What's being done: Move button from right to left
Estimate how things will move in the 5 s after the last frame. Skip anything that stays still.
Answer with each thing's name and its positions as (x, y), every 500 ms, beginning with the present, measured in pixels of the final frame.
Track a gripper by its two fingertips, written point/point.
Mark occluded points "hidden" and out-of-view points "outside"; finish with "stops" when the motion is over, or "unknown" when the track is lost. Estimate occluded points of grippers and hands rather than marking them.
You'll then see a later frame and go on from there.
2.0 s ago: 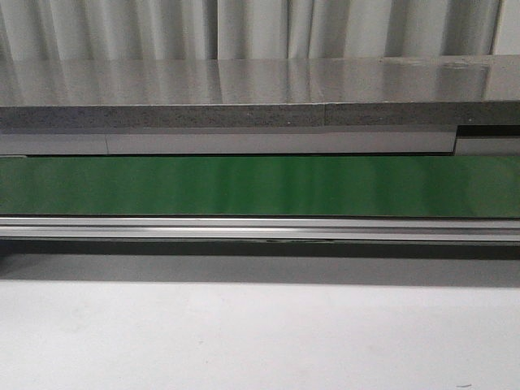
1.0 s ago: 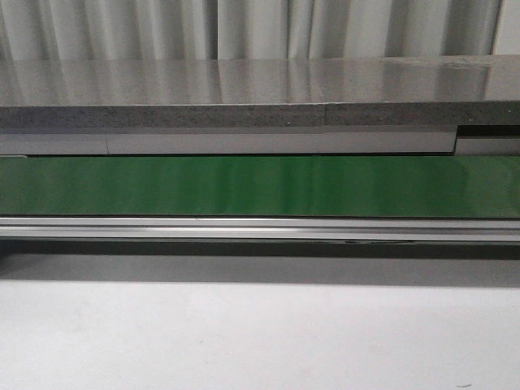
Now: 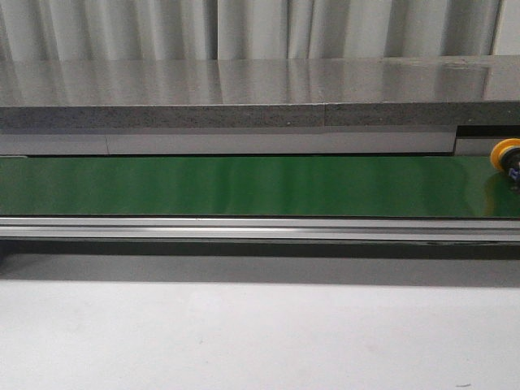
yellow push button with black body: (517, 165) (483, 166) (450, 167) (413, 168) (375, 168) (339, 168) (306, 168) (275, 168) (237, 168) (202, 169) (167, 170)
black robot gripper: outside outside outside outside outside outside outside outside (27, 94)/(110, 85) (75, 134)/(156, 127) (123, 173)/(201, 168)

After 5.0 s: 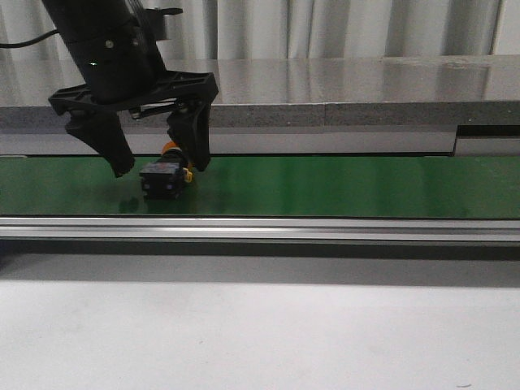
yellow push button with black body: (167, 170) (161, 156) (65, 93) hidden hidden hidden hidden hidden hidden hidden hidden
black robot gripper: (123, 173)/(201, 168) (133, 167)/(182, 165) (37, 105)/(80, 105) outside outside outside outside outside (0, 51)/(11, 41) outside outside

